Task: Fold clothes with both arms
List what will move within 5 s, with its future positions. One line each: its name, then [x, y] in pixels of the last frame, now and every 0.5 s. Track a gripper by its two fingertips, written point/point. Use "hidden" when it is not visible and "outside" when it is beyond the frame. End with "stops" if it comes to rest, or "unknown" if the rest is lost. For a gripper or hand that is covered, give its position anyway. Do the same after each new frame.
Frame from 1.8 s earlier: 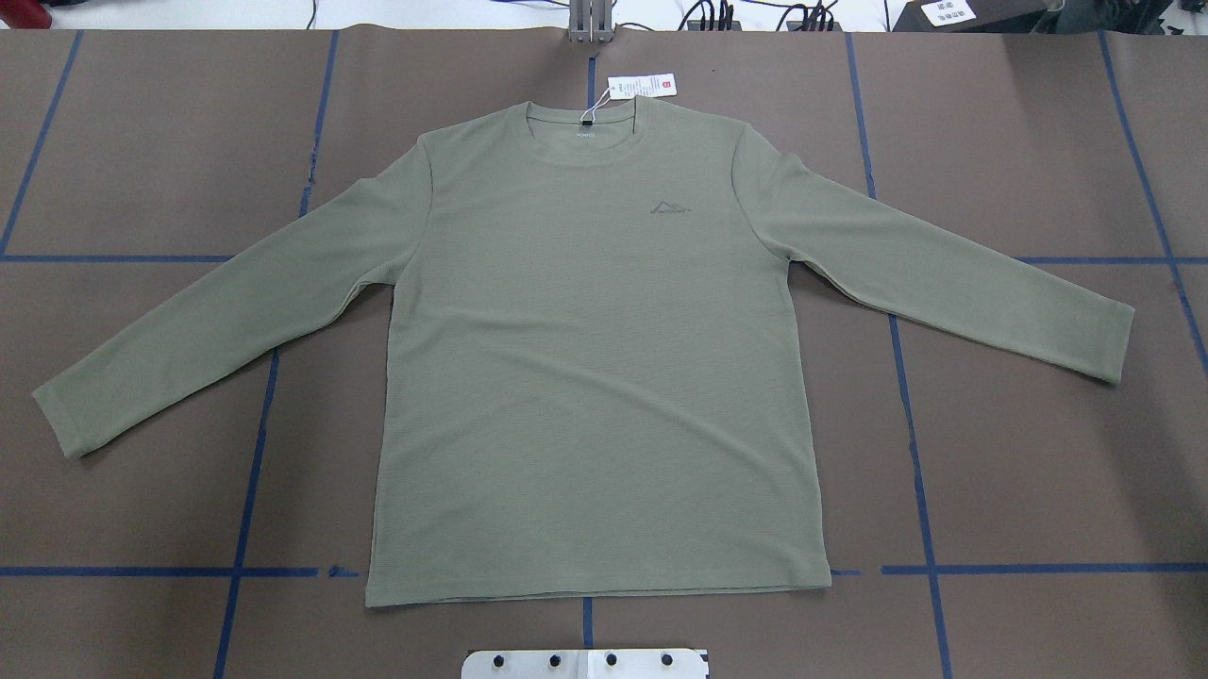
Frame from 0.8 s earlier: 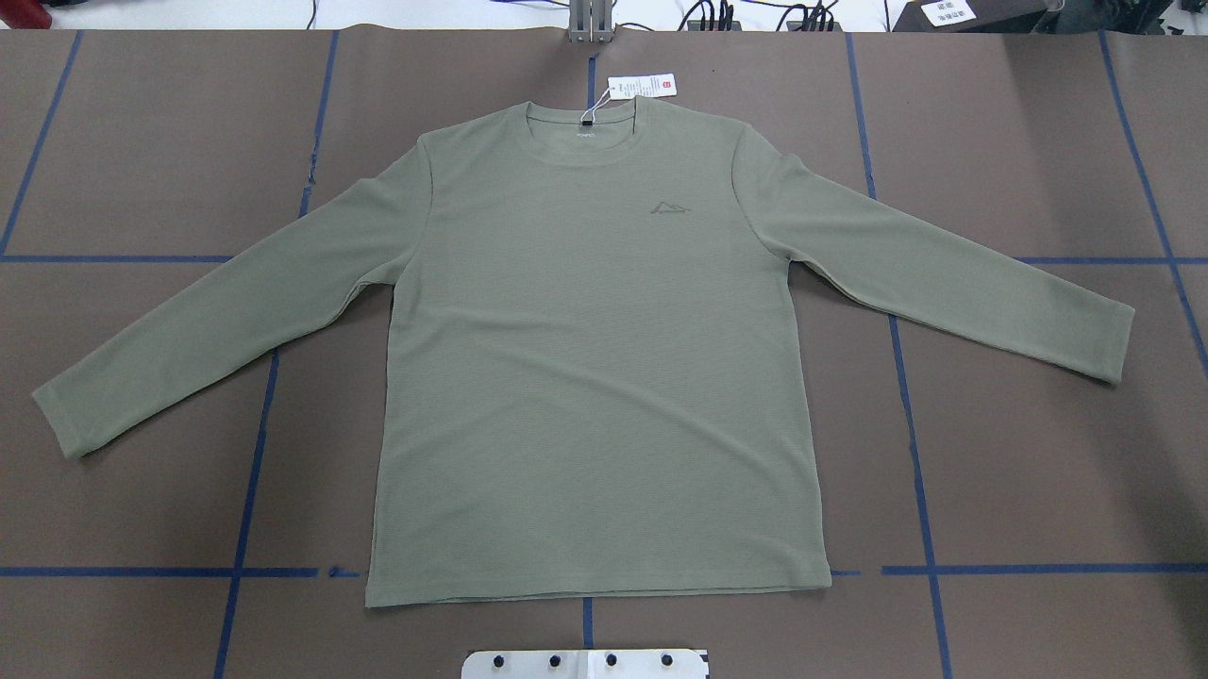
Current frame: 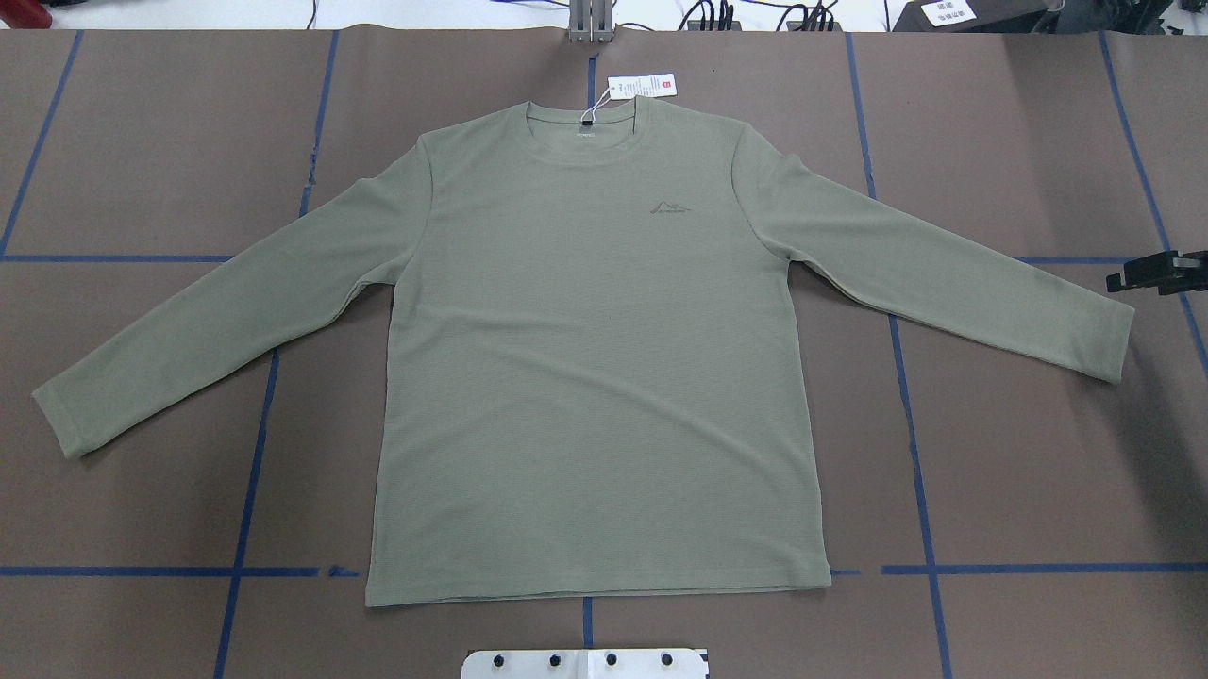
green long-sleeved shirt: [585, 347] [585, 347] [585, 347] [585, 347] [585, 347] [585, 347] [578, 345] [570, 344] [559, 348] stops
robot's right gripper: [1109, 286]/[1158, 288] [1103, 306]/[1147, 306] [1103, 309]/[1145, 310] [1099, 310]/[1141, 311] [1099, 312]/[1135, 312] [1099, 304]/[1102, 304] [1066, 254]/[1067, 254] [931, 151]/[934, 151] [658, 98]/[660, 98] [504, 150]/[506, 151] [440, 180]/[442, 180]

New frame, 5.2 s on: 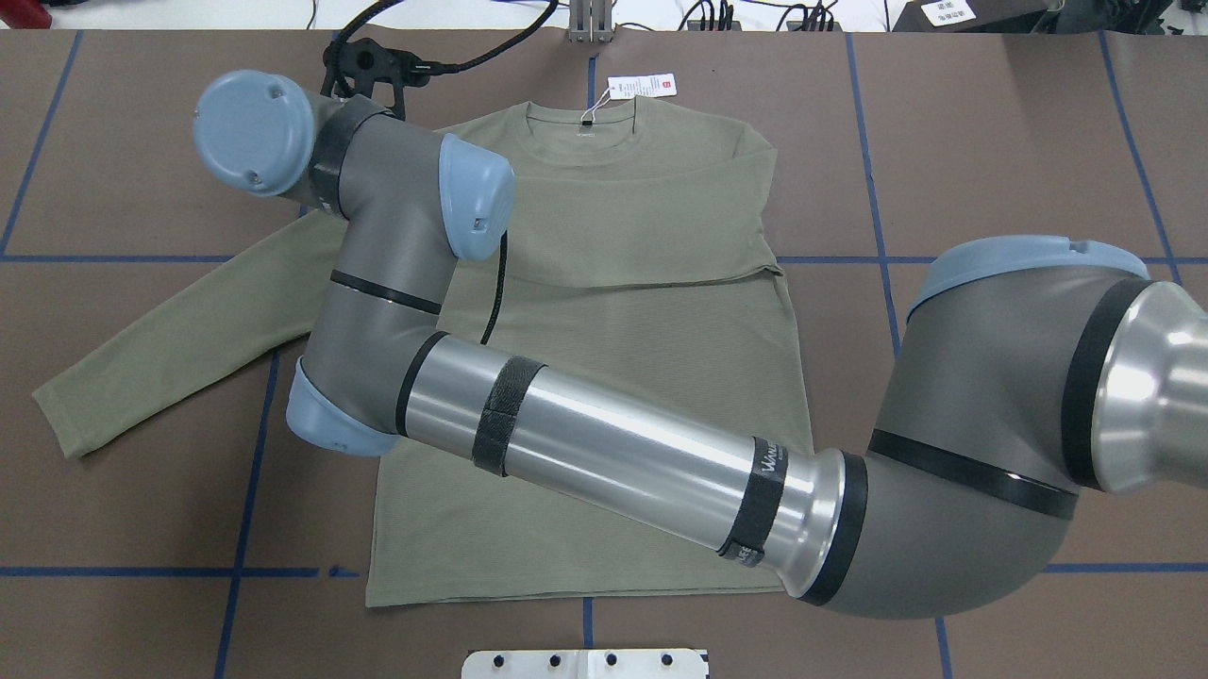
robot's left gripper: outside outside outside outside outside/[36, 368] [9, 399]/[75, 433] [41, 424]/[95, 454] [57, 433]/[99, 457] [70, 441]/[92, 454] [82, 446]/[83, 447] [111, 340]/[112, 341]
robot's right gripper: [428, 182]/[430, 183] [397, 177]/[429, 182] [453, 101]/[528, 116] [700, 37]/[774, 37] [905, 52]/[976, 42] [947, 68]/[1016, 56] [949, 70]/[1019, 59] [947, 70]/[1017, 59] [944, 68]/[1014, 57] [946, 71]/[1016, 60] [1010, 78]/[1078, 63]

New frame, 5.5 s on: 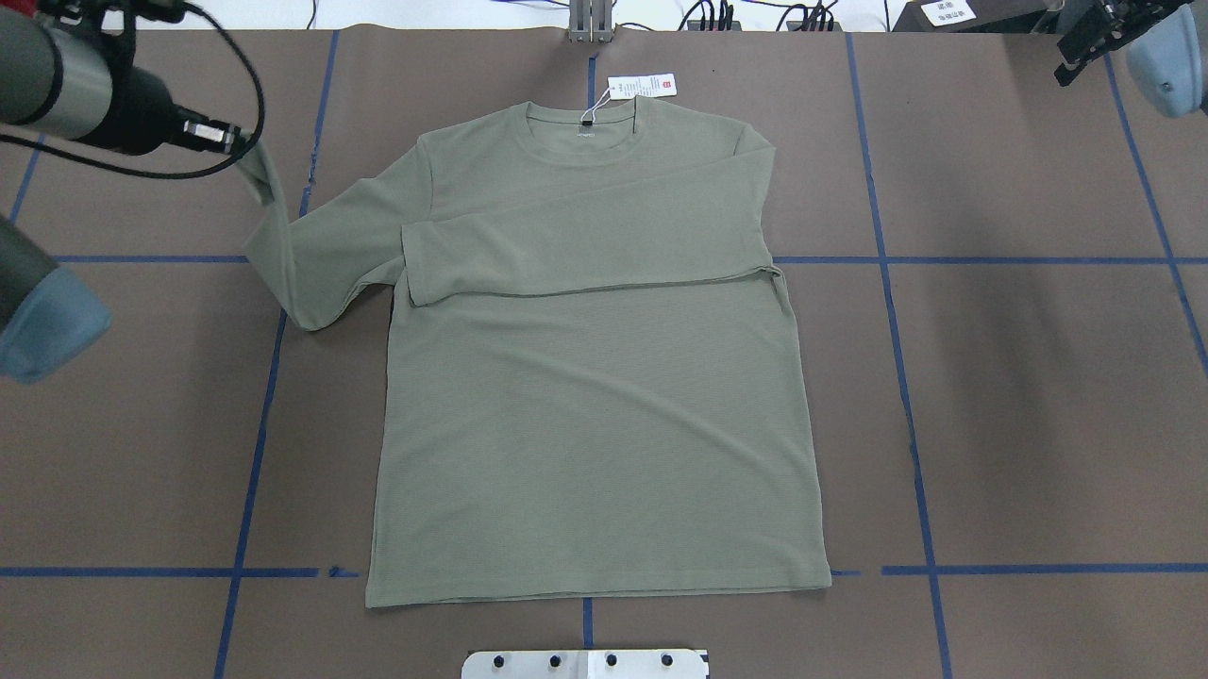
robot's left gripper: [241, 147]/[242, 147] [485, 63]/[487, 63] [661, 171]/[662, 171] [707, 243]/[713, 243] [713, 264]/[737, 268] [537, 198]/[606, 217] [316, 109]/[374, 141] [195, 91]/[246, 126] stops
robot's right gripper: [1061, 81]/[1130, 65] [1068, 73]/[1138, 58] [1070, 72]/[1140, 55] [1070, 71]/[1140, 55] [1055, 76]/[1125, 60] [959, 96]/[1026, 84] [769, 143]/[839, 135] [629, 212]/[692, 202] [612, 247]/[661, 236] [608, 247]/[646, 238] [609, 256]/[643, 247]

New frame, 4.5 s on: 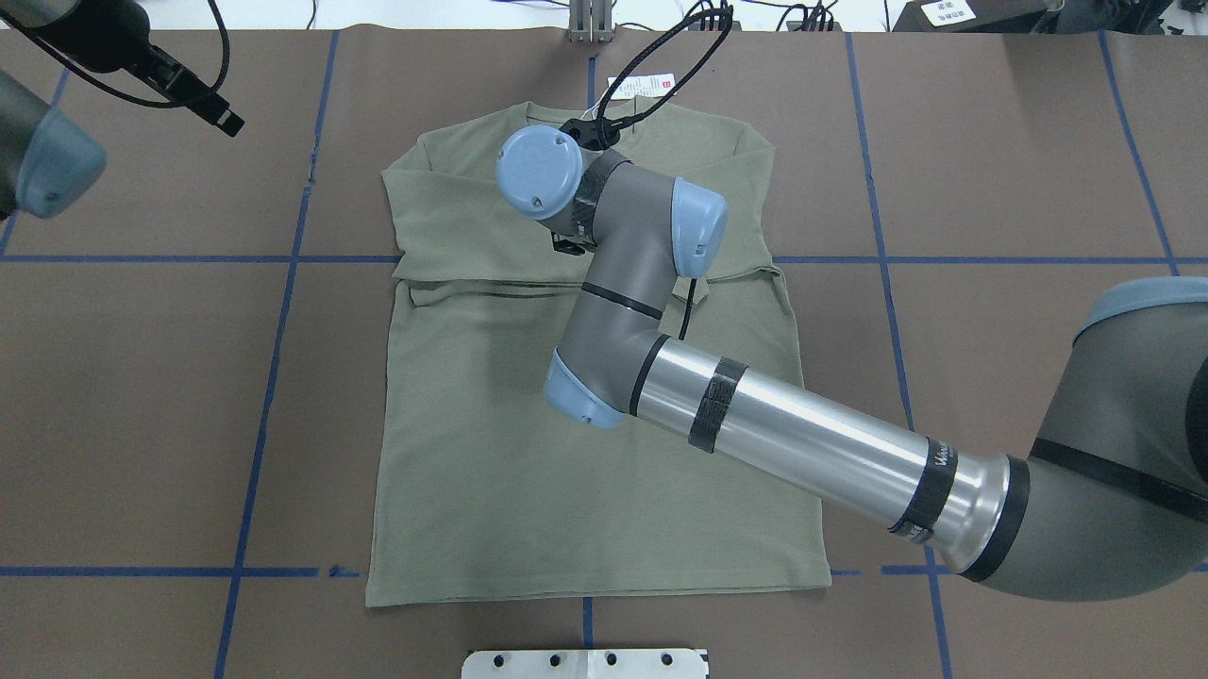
robot's left gripper: [187, 93]/[237, 129] [187, 93]/[237, 128] [188, 93]/[238, 129] [190, 92]/[240, 127] [193, 90]/[243, 125] [194, 90]/[244, 125] [194, 89]/[245, 123] [193, 88]/[245, 122] [186, 142]/[248, 164] [206, 285]/[279, 288] [286, 442]/[353, 429]
robot's right gripper: [608, 247]/[646, 238] [609, 257]/[643, 248] [614, 259]/[639, 251] [620, 258]/[637, 253] [634, 250]/[636, 250] [704, 217]/[705, 217] [755, 190]/[756, 190] [740, 191]/[755, 182] [682, 214]/[744, 208] [724, 307]/[796, 318] [761, 413]/[828, 437]

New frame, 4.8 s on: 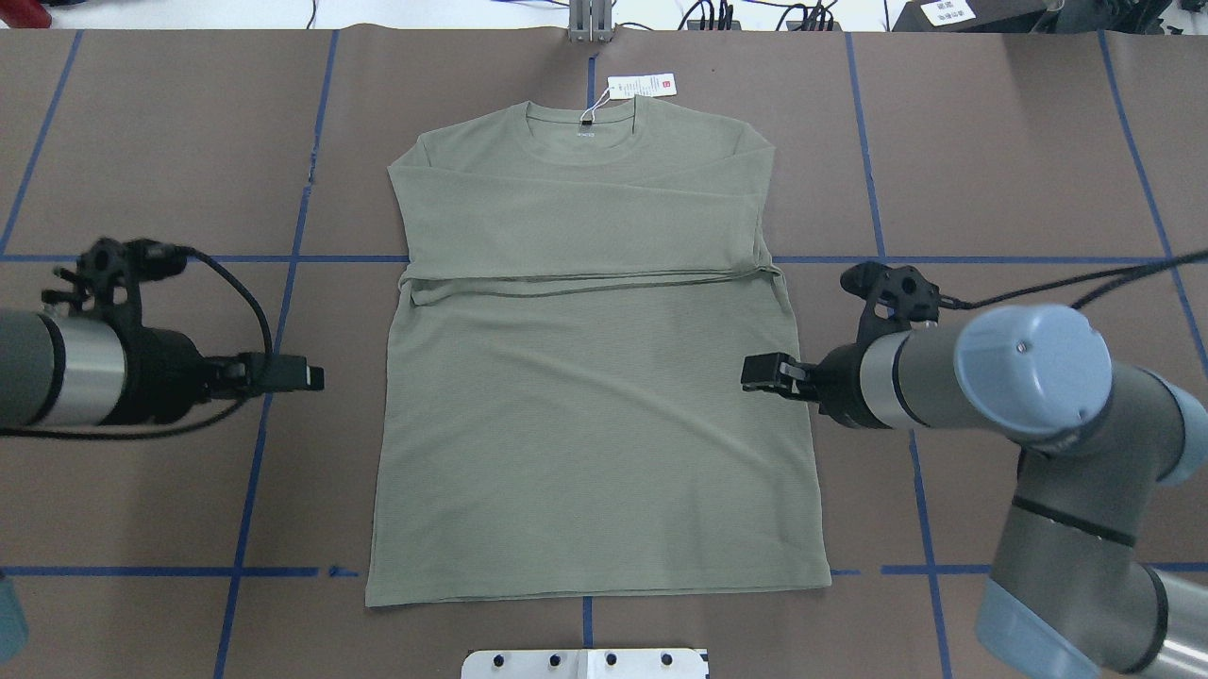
robot's left gripper: [252, 384]/[320, 378] [329, 533]/[391, 511] [346, 593]/[396, 574] [347, 596]/[394, 579] [359, 598]/[404, 582] [363, 598]/[406, 583] [377, 594]/[401, 586] [389, 588]/[391, 587] [402, 575]/[404, 575] [405, 552]/[407, 551] [409, 547]/[411, 546]
robot's right gripper: [748, 381]/[817, 402] [781, 438]/[845, 466] [783, 443]/[847, 472] [783, 443]/[847, 472] [783, 443]/[847, 472] [783, 443]/[847, 472] [782, 443]/[846, 472] [791, 448]/[855, 477] [832, 458]/[890, 494] [817, 500]/[869, 536] [799, 530]/[850, 562]

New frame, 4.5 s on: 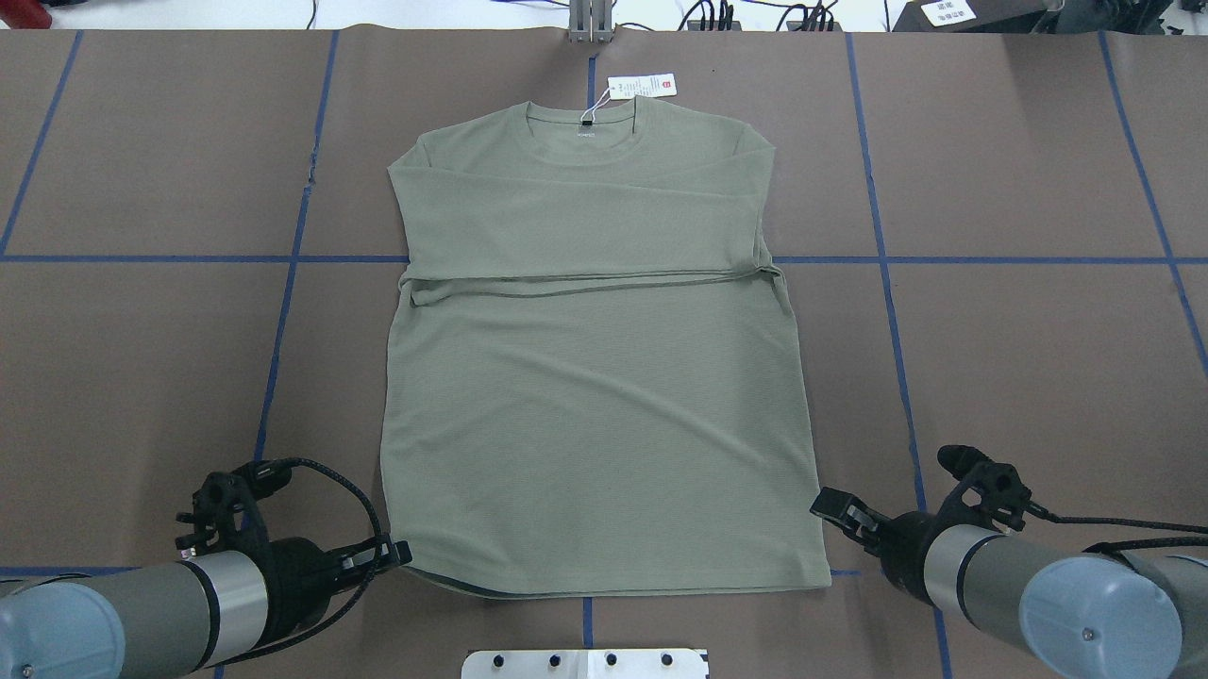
green long-sleeved shirt: [597, 356] [597, 356] [597, 356] [597, 356] [599, 358] [596, 410] [592, 436] [592, 378] [591, 340] [589, 329] [587, 322]
robot's left gripper: [406, 551]/[407, 550] [410, 547]/[411, 546] [410, 546]/[412, 546] [410, 546]/[411, 546] [410, 547]/[412, 546] [388, 630]/[390, 629] [333, 642]/[336, 641] [396, 402]/[399, 402] [367, 244]/[370, 244] [375, 211]/[377, 211] [379, 209]/[381, 209]
robot's right gripper: [815, 504]/[866, 540] [798, 532]/[849, 564] [795, 562]/[842, 588] [798, 576]/[832, 594] [817, 581]/[818, 582] [871, 620]/[872, 621] [888, 584]/[890, 584] [811, 404]/[812, 404] [785, 246]/[787, 246] [755, 191]/[756, 191] [757, 194]/[758, 194]

